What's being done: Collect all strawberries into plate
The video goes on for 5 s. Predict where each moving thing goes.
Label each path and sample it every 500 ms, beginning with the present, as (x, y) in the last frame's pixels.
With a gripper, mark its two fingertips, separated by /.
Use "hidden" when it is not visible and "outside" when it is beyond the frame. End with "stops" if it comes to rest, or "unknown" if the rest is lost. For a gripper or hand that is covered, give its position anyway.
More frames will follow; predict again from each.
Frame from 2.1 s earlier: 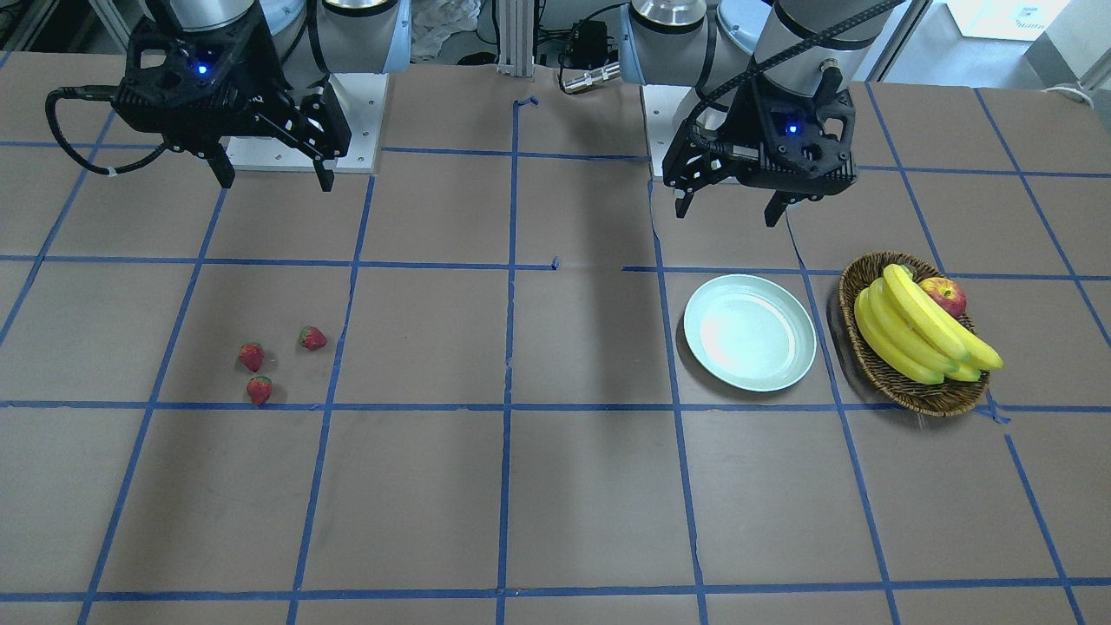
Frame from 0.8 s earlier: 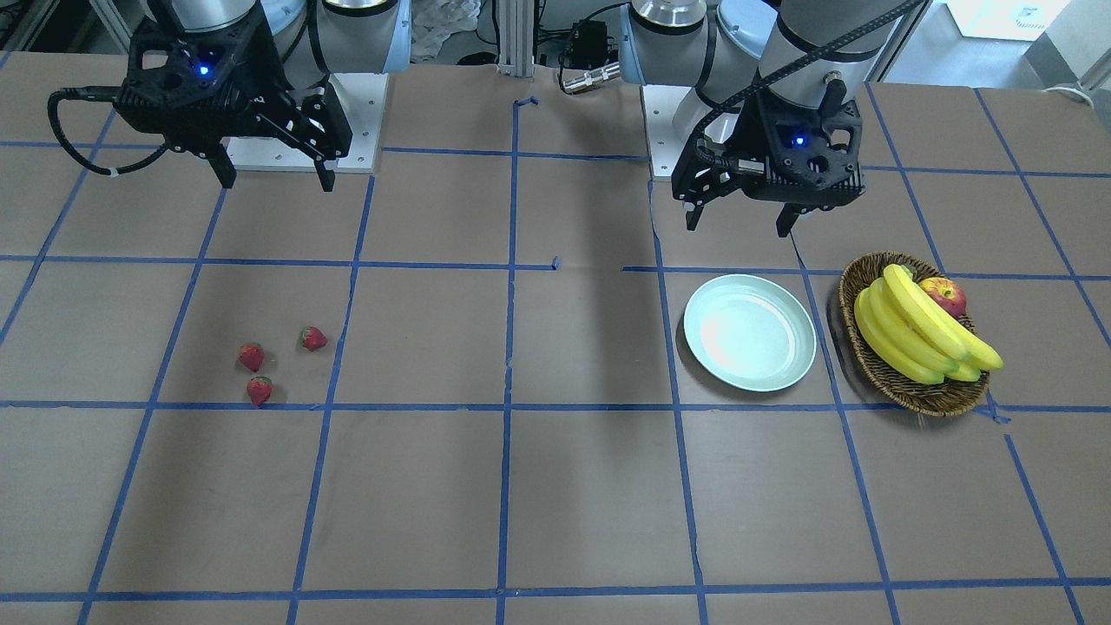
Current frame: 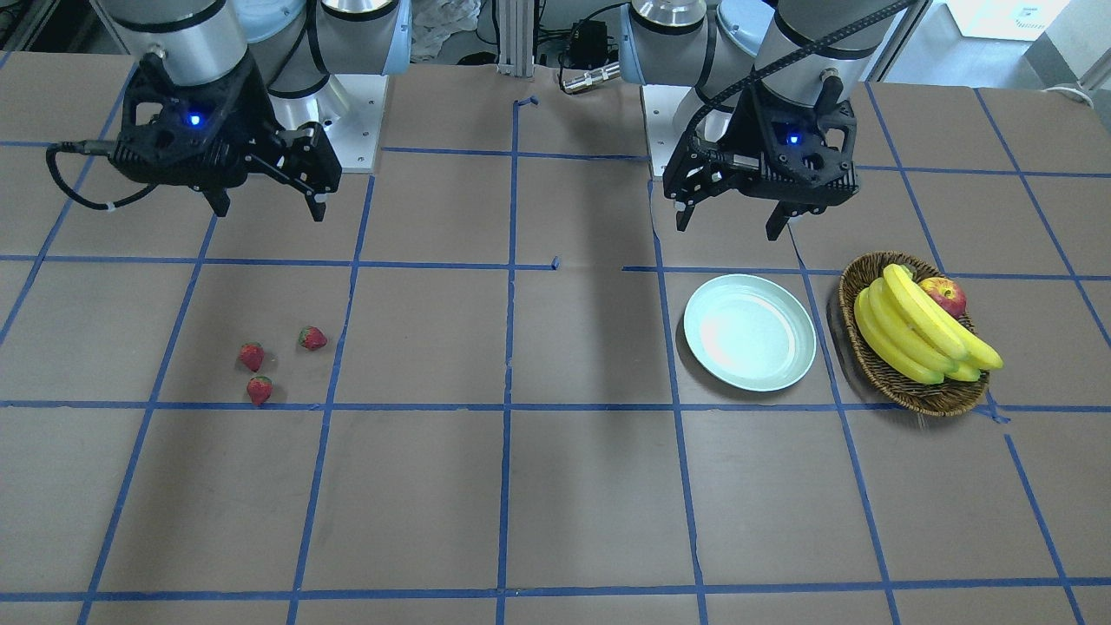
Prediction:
red strawberry: (312, 339) (312, 339) (312, 339) (312, 339) (313, 340) (314, 342) (344, 349) hidden hidden hidden hidden
robot's right gripper: (317, 212)/(229, 208) (271, 287)/(192, 279) (291, 329)/(224, 324) (327, 333)/(267, 329) (337, 340)/(280, 338) (326, 344)/(299, 343) (350, 357)/(326, 356) (460, 347)/(437, 346) (539, 331)/(517, 331) (558, 332)/(516, 331) (480, 340)/(419, 338)

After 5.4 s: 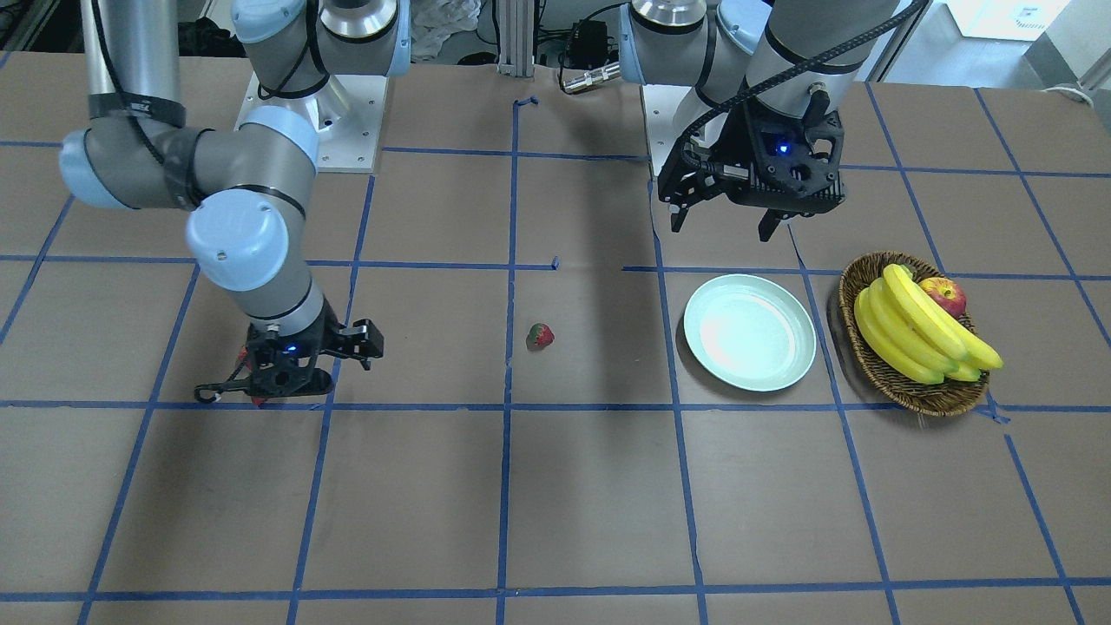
red strawberry: (259, 391) (259, 391) (259, 391) (259, 391) (322, 387) (389, 383) (463, 373) (547, 355) (572, 349) stops
robot's right gripper: (369, 362)/(304, 366) (314, 374)/(249, 383) (304, 377)/(241, 387) (293, 382)/(251, 389) (285, 387)/(262, 390) (358, 389)/(336, 390) (500, 364)/(478, 362) (572, 347)/(551, 345) (600, 340)/(569, 338) (572, 342)/(513, 339) (424, 361)/(360, 359)

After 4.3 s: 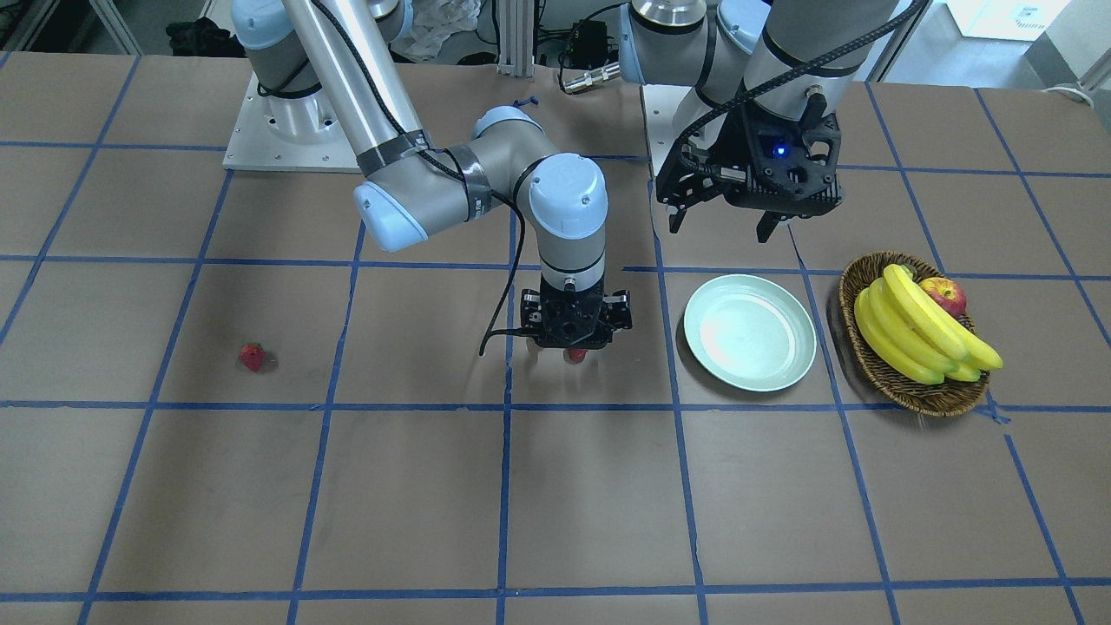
red strawberry: (250, 356) (250, 356) (250, 356) (252, 357) (262, 362) (271, 367) (369, 362) (503, 354) (612, 348) stops
robot's right gripper: (601, 336)/(546, 334) (482, 357)/(420, 353) (328, 353)/(263, 355) (285, 344)/(223, 348) (279, 353)/(235, 356) (297, 367)/(275, 369) (428, 366)/(406, 366) (577, 347)/(555, 346) (635, 343)/(613, 343) (639, 342)/(596, 339) (629, 334)/(569, 330)

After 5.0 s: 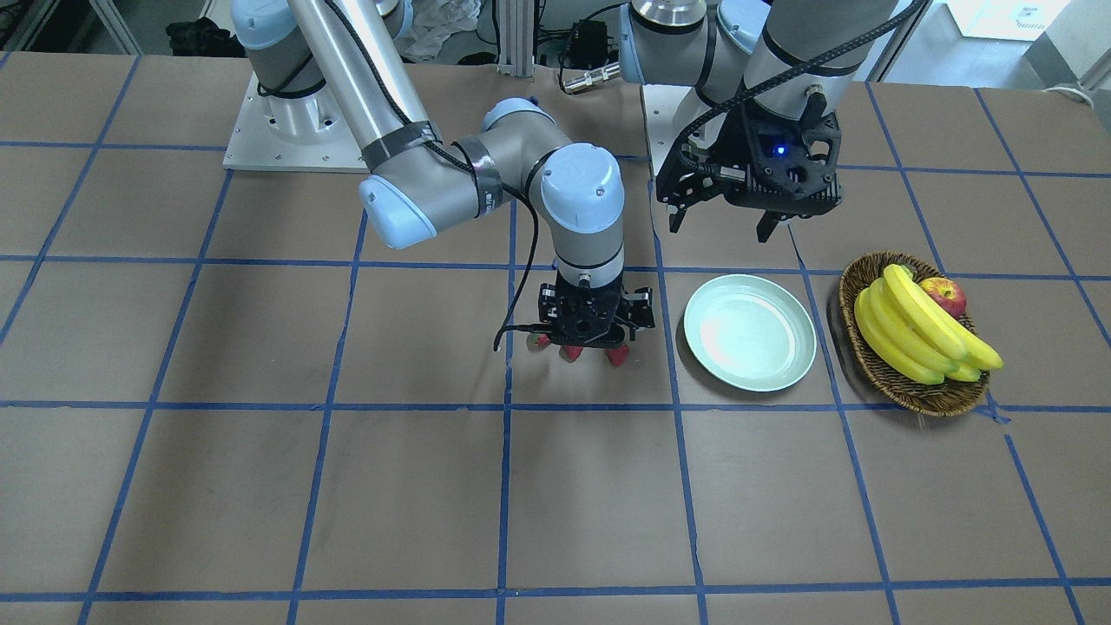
robot's left gripper: (757, 236)/(677, 228) (756, 237)/(677, 229) (743, 247)/(667, 240) (727, 258)/(652, 250) (694, 291)/(630, 283) (659, 318)/(602, 312) (647, 349)/(597, 344) (641, 353)/(603, 351) (630, 352)/(611, 352) (664, 357)/(643, 357) (717, 341)/(695, 339)
robot's right gripper: (627, 334)/(566, 330) (509, 321)/(443, 318) (393, 288)/(320, 286) (313, 236)/(227, 229) (287, 224)/(197, 212) (290, 223)/(201, 211) (292, 223)/(203, 211) (294, 223)/(205, 211) (294, 224)/(205, 212) (292, 225)/(203, 213) (326, 233)/(238, 228)

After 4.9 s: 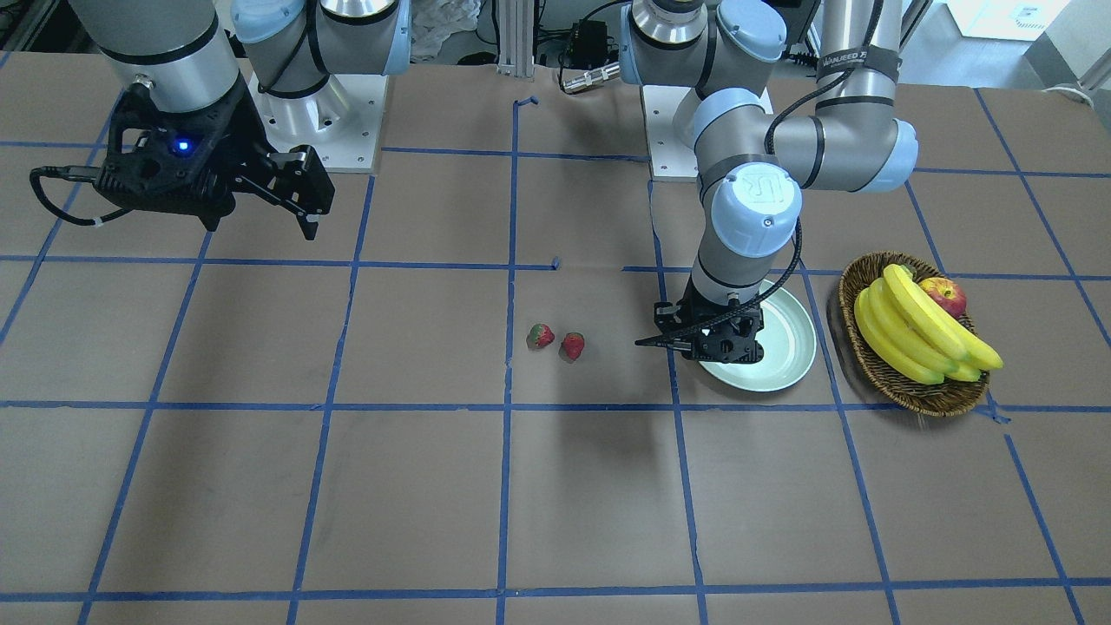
red strawberry: (571, 345) (571, 345) (571, 345) (571, 345) (571, 345) (571, 345) (586, 348) (602, 350) (617, 352) hidden hidden
robot's left gripper: (707, 346)/(686, 345) (725, 325)/(705, 323) (738, 319)/(710, 316) (734, 329)/(673, 326) (636, 345)/(576, 346) (607, 345)/(552, 345) (608, 338)/(558, 337) (596, 341)/(571, 340) (623, 347)/(603, 346) (716, 326)/(695, 323) (766, 317)/(747, 314)
robot's right gripper: (312, 232)/(223, 224) (350, 229)/(261, 228) (349, 225)/(260, 225) (340, 223)/(249, 224) stops

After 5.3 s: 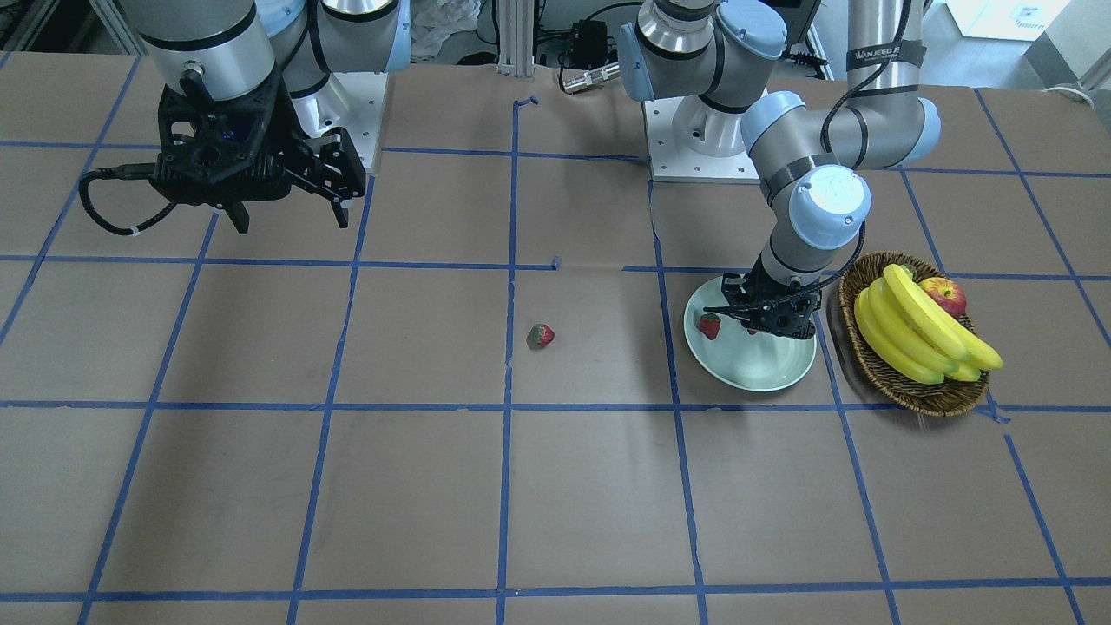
robot's left gripper: (768, 318)/(742, 314) (744, 330)/(683, 322) (641, 327)/(581, 324) (586, 337)/(530, 338) (570, 338)/(522, 339) (558, 341)/(535, 341) (623, 343)/(599, 343) (730, 332)/(706, 330) (788, 320)/(765, 318) (805, 326)/(759, 323) (780, 321)/(710, 314)

